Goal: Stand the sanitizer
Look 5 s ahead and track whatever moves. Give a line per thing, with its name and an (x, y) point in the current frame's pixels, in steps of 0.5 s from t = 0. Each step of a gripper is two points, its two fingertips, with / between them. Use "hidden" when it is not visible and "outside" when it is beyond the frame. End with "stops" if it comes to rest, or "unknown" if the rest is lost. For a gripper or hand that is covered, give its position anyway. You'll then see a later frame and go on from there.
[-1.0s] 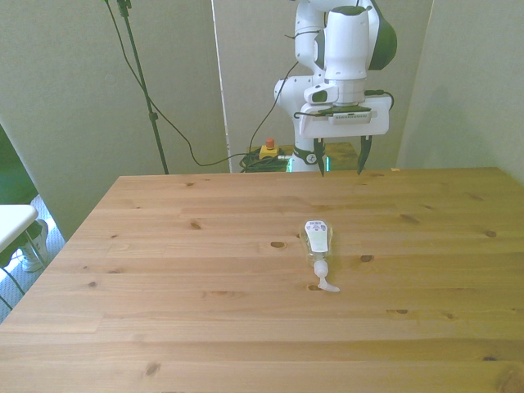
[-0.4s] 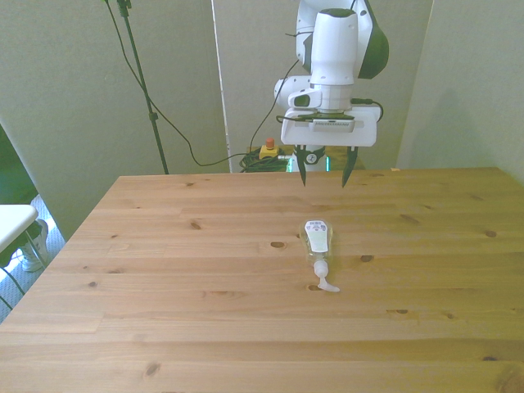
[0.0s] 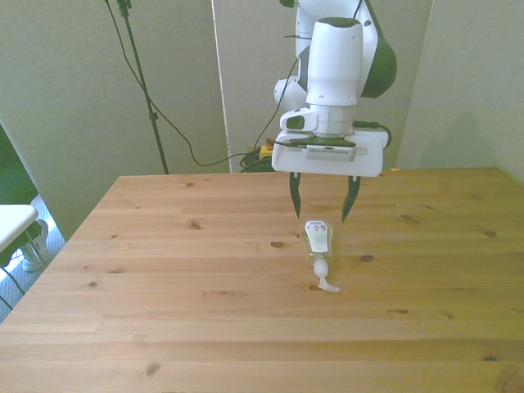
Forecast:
clear sanitizer pump bottle: (318, 251) (318, 251) (318, 251) (318, 252) (317, 253) (316, 257) (311, 258) (296, 248) (281, 239) (266, 231) (259, 237)
robot gripper: (299, 219)/(342, 222) (296, 247)/(341, 251) (291, 272)/(337, 277) (295, 284)/(331, 287) (302, 286)/(323, 287) (302, 286)/(312, 288) (285, 270)/(293, 276) (267, 241)/(272, 248) (260, 222)/(263, 228) (253, 203)/(254, 209) (249, 206)/(249, 212)

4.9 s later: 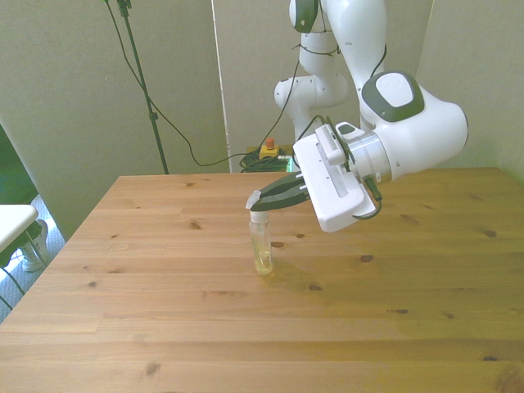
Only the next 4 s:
clear sanitizer pump bottle: (260, 235) (256, 245) stops
robot gripper: (250, 205)/(250, 210) (244, 213)/(244, 220) (246, 213)/(244, 223) (249, 211)/(247, 233) (248, 202)/(253, 233) (248, 197)/(260, 230) (262, 202)/(282, 228) (293, 205)/(326, 222) (318, 207)/(362, 217)

